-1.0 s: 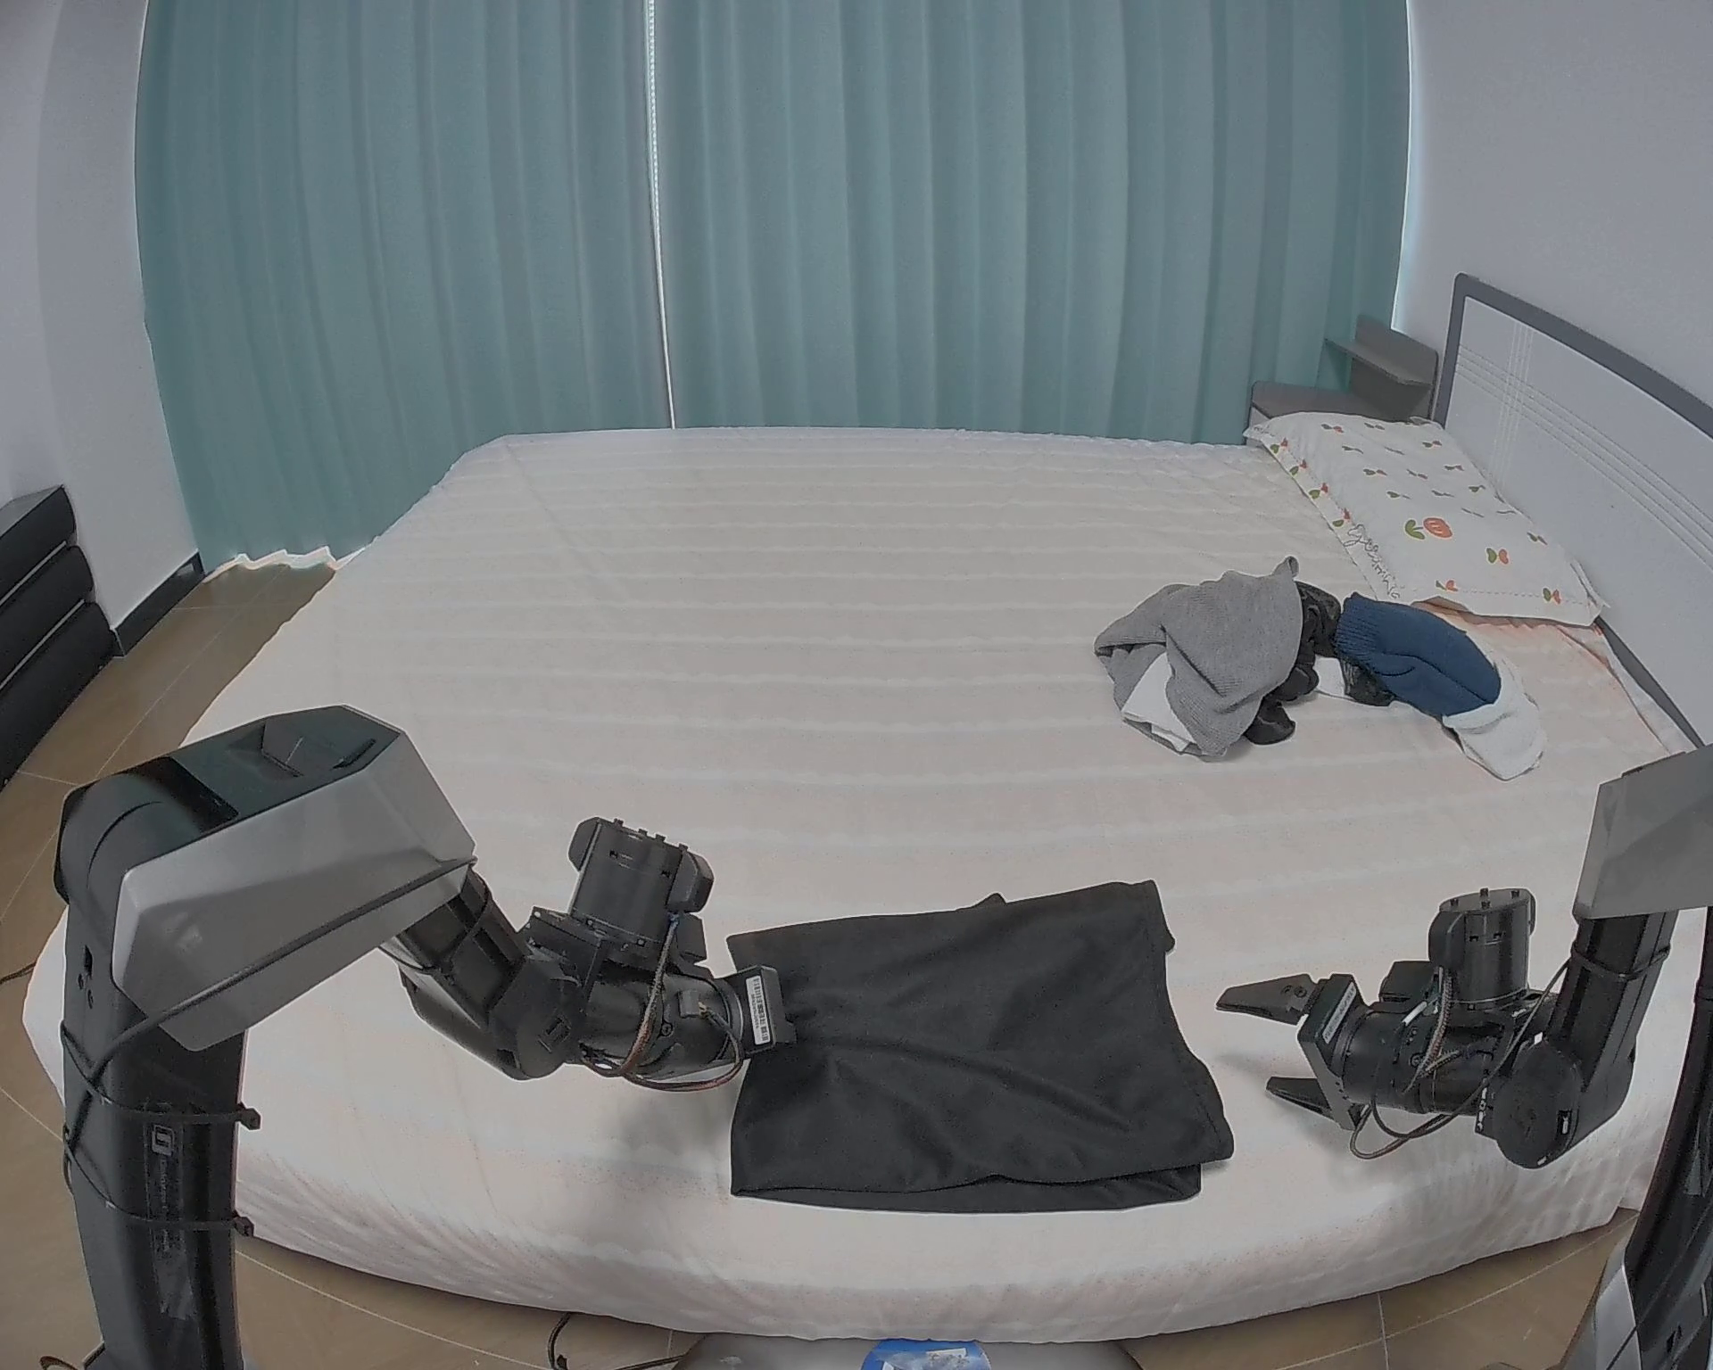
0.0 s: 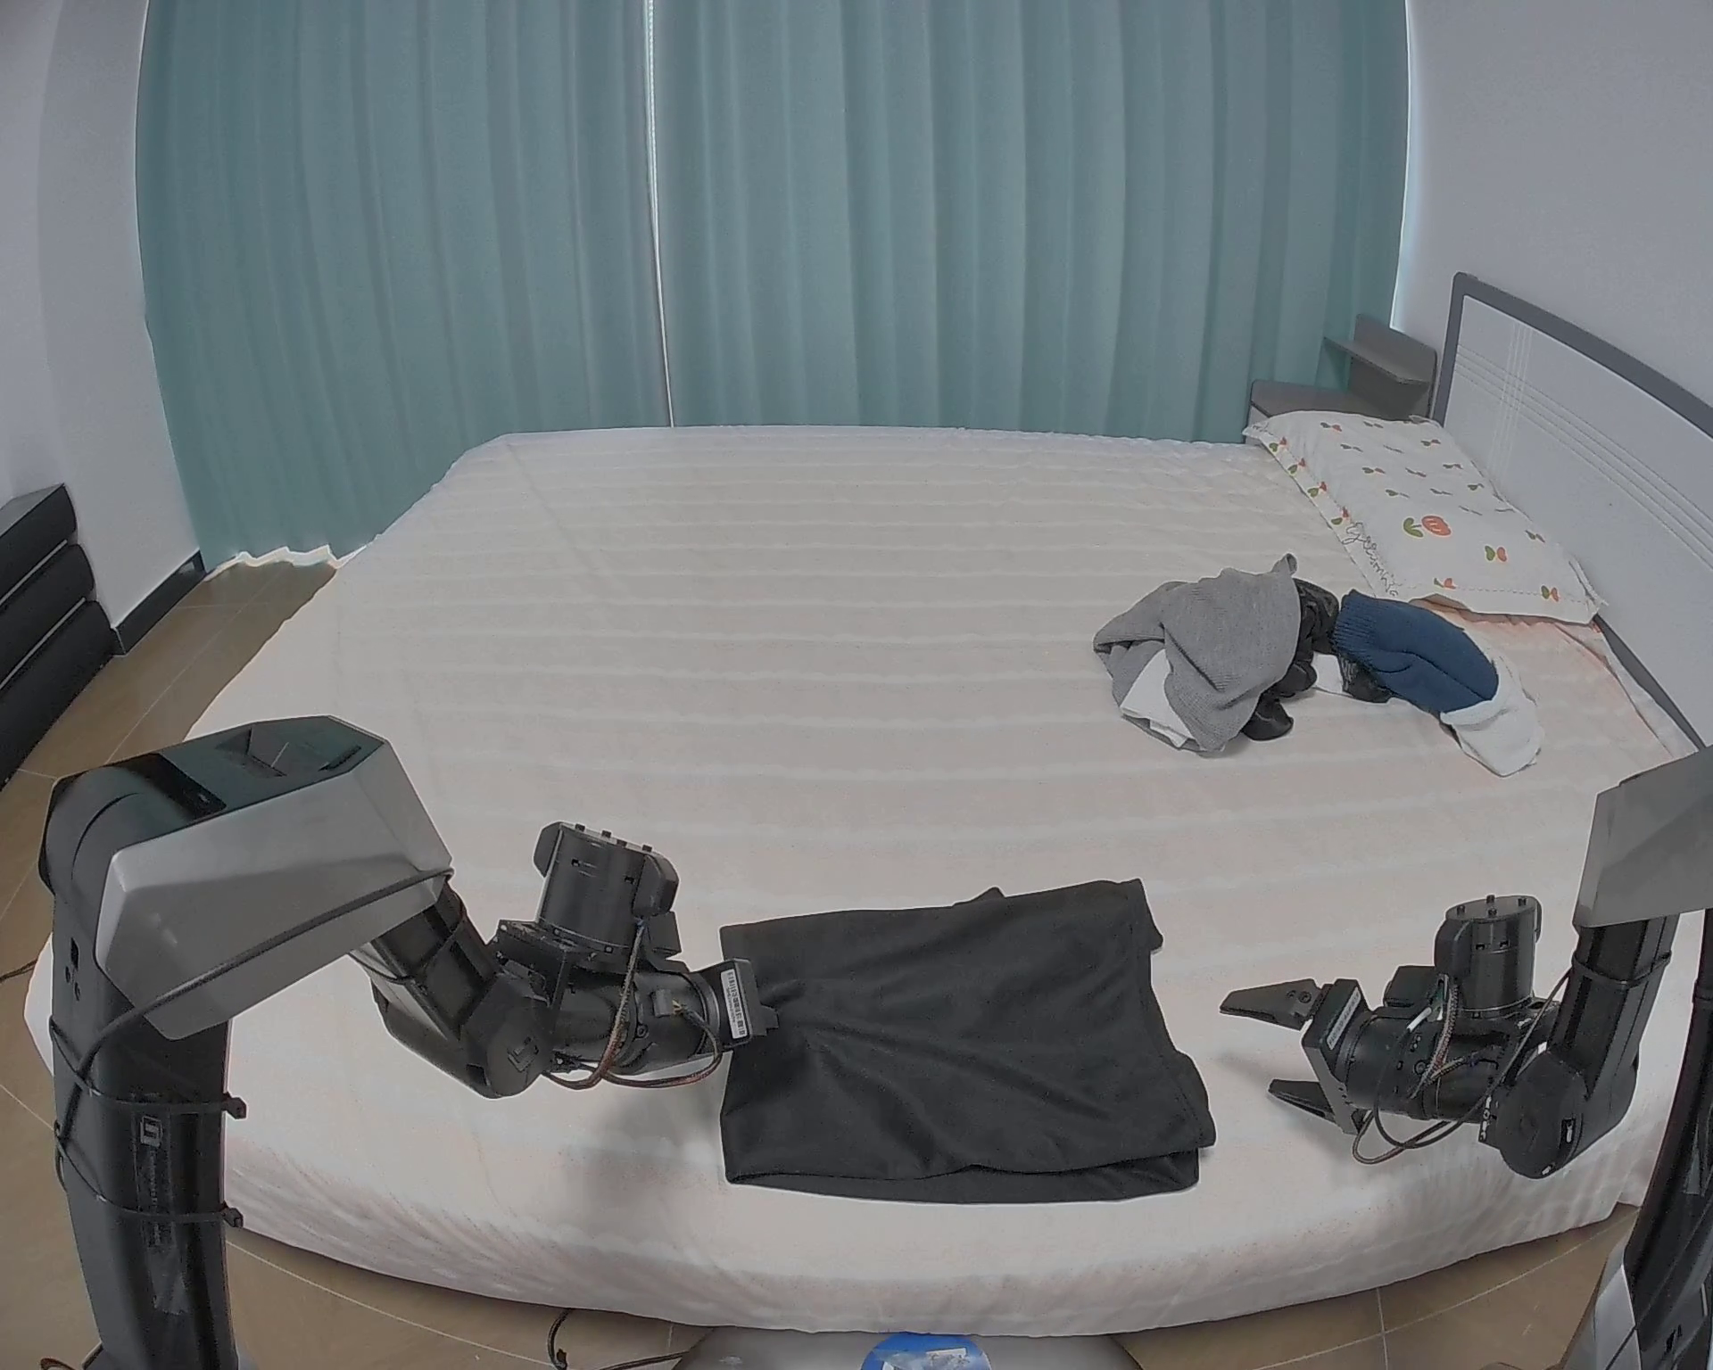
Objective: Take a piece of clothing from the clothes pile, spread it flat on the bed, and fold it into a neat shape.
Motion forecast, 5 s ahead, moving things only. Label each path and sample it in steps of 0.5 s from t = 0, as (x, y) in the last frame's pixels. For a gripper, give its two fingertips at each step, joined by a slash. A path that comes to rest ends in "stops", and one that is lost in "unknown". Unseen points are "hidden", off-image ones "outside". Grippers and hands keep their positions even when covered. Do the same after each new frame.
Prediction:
black folded garment: (958, 1044) (953, 1009) (958, 1006) (956, 1011) (953, 1015) (950, 1019) (952, 1026) stops
robot's left gripper: (764, 1020)/(772, 1018) (756, 982)/(763, 980) (747, 974)/(754, 971) (740, 974)/(747, 971) (732, 974)/(738, 971) (734, 989)/(740, 986) (709, 1020)/(783, 987) (691, 1014)/(793, 966) (677, 987)/(777, 929) (610, 1004)/(711, 935) (481, 1017)/(576, 935)
robot's right gripper: (1230, 992)/(1276, 1073) (1230, 992)/(1275, 1073) (1233, 989)/(1278, 1070) (1234, 988)/(1278, 1070) (1239, 957)/(1273, 1049) (1238, 959)/(1272, 1051) (1235, 960)/(1270, 1052) (1233, 962)/(1268, 1054) (1192, 1001)/(1238, 1082) (1180, 1027)/(1237, 1098) (1181, 1093)/(1185, 1096)

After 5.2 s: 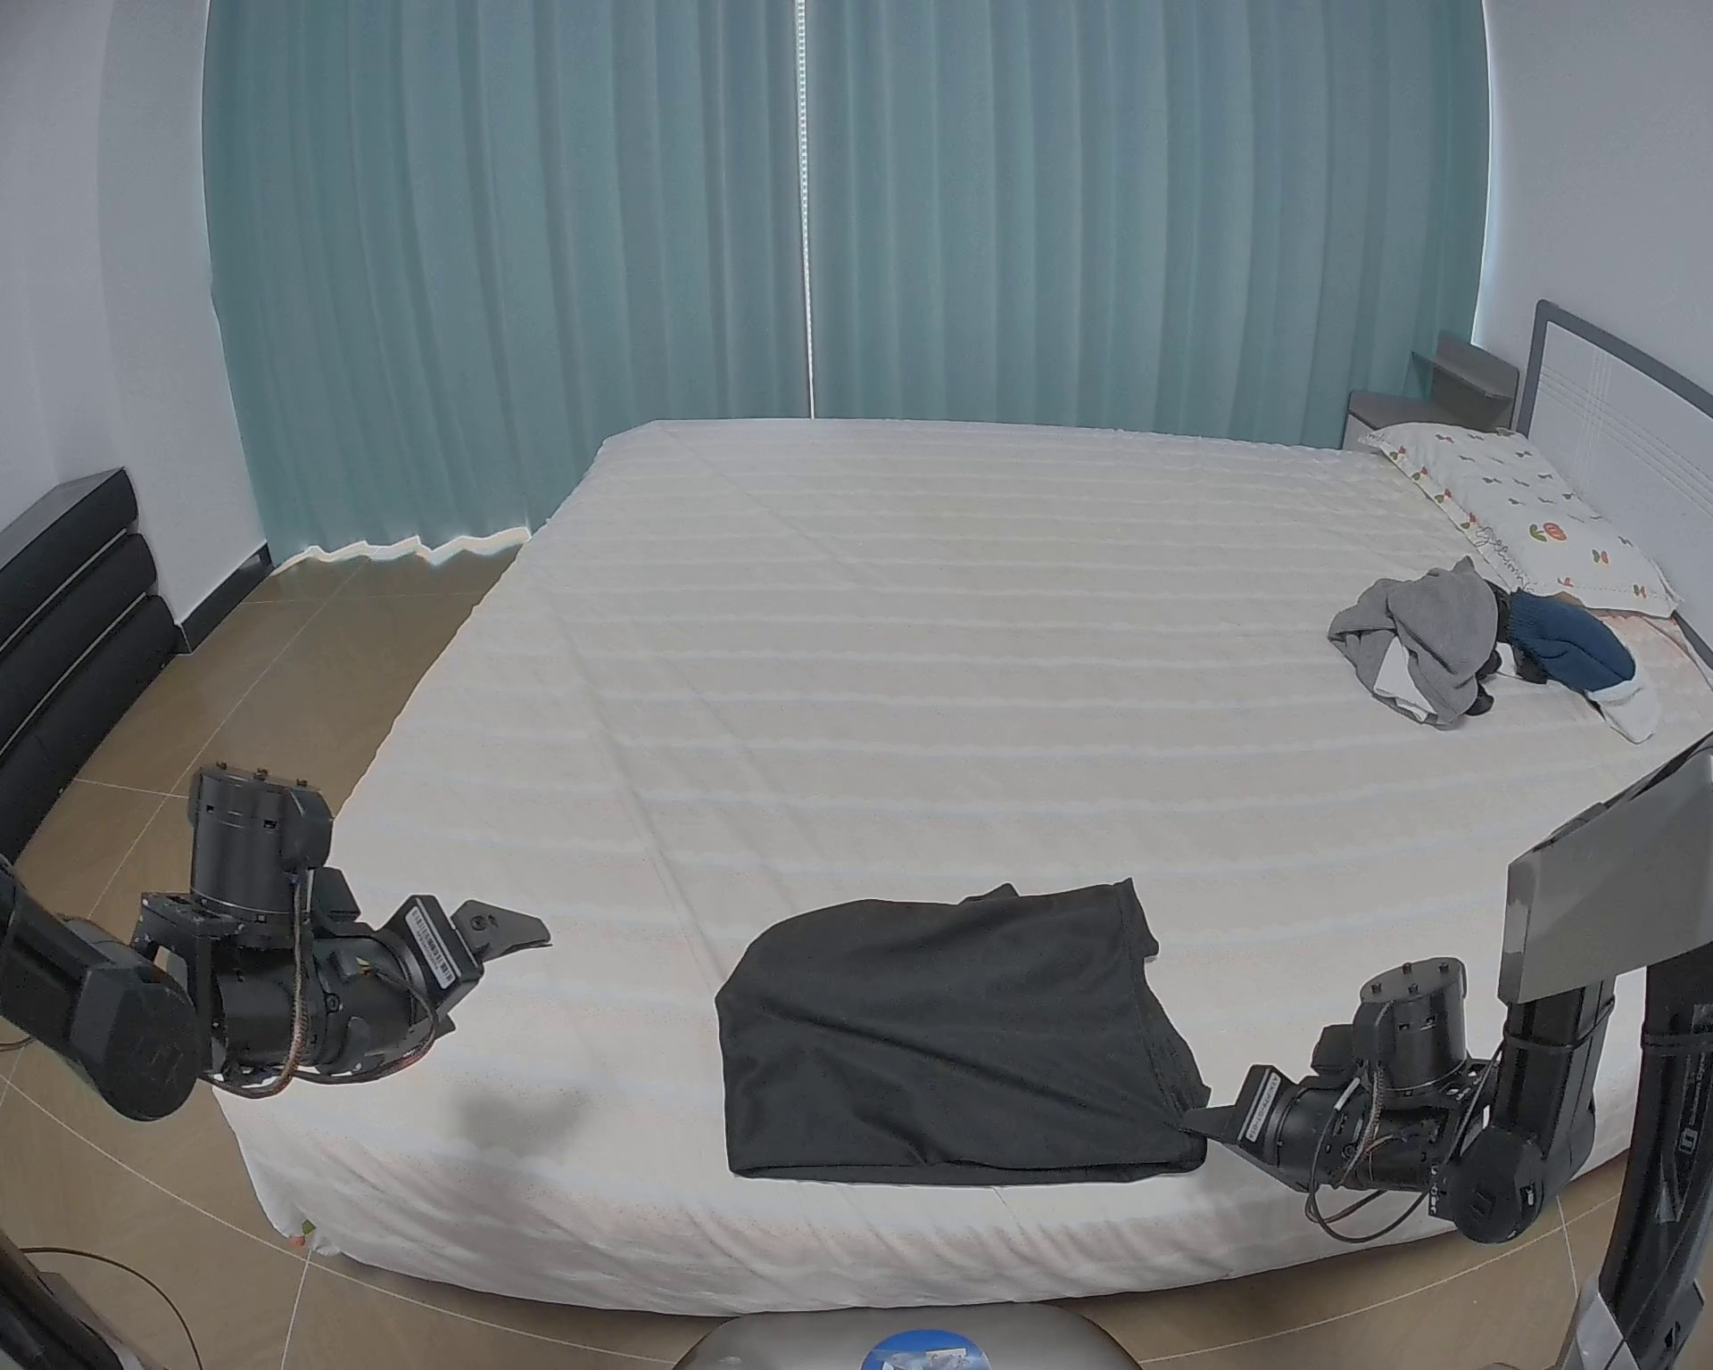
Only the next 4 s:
robot's left gripper: (441, 1021)/(532, 935) (402, 1006)/(490, 915) (363, 988)/(446, 887) (190, 938)/(261, 835) (9, 977)/(66, 924) outside/(32, 1099) outside/(88, 1113) (87, 1142)/(210, 1213) (87, 1142)/(210, 1213)
robot's right gripper: (1193, 1110)/(1196, 1112) (1197, 1107)/(1229, 1126) (1248, 1009)/(1312, 1062) (1426, 912)/(1481, 949) (1524, 1109)/(1590, 1076) (1585, 1202)/(1676, 1097) (1595, 1170)/(1693, 1083) (1602, 1159)/(1695, 1090) (1603, 1158)/(1695, 1091)

